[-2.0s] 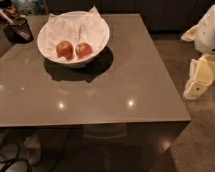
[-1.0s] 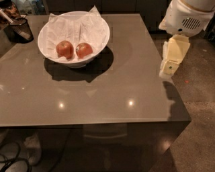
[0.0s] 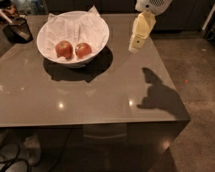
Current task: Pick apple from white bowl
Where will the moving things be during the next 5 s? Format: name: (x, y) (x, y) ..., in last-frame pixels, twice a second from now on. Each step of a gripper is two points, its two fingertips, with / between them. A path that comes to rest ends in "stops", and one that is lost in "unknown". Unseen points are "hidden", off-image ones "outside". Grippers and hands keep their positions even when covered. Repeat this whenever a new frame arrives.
robot gripper with yellow fingers: (132, 51)/(136, 8) (124, 46)/(127, 5) (116, 42)/(119, 3) (110, 38)/(113, 1) (102, 38)/(104, 2) (97, 34)/(97, 6) (92, 34)/(93, 10) (88, 39)/(90, 15) (84, 43)/(88, 19) (81, 47)/(86, 21) (79, 49)/(86, 22)

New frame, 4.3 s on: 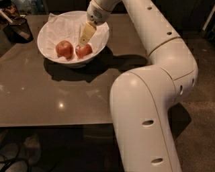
robot gripper with yellow fingers: (82, 46)/(86, 21) (80, 48)/(86, 22) (79, 52)/(86, 24) (80, 54)/(86, 26) (81, 55)/(87, 28) (82, 55)/(87, 28) (82, 54)/(87, 28) (82, 54)/(87, 28) (81, 54)/(86, 28) (79, 53)/(84, 25) (79, 53)/(84, 26)

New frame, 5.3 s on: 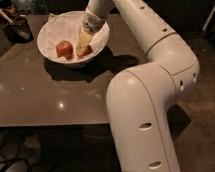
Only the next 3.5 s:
red apple with sticker: (84, 51) (84, 51) (84, 51) (84, 50) (84, 50) (83, 46) (81, 39) (79, 35)
robot gripper with yellow fingers: (79, 54)/(84, 27) (79, 57)/(84, 30) (79, 58)/(85, 36) (80, 58)/(86, 44) (80, 58)/(86, 44) (79, 53)/(86, 39) (77, 46)/(85, 33) (75, 43)/(83, 29)

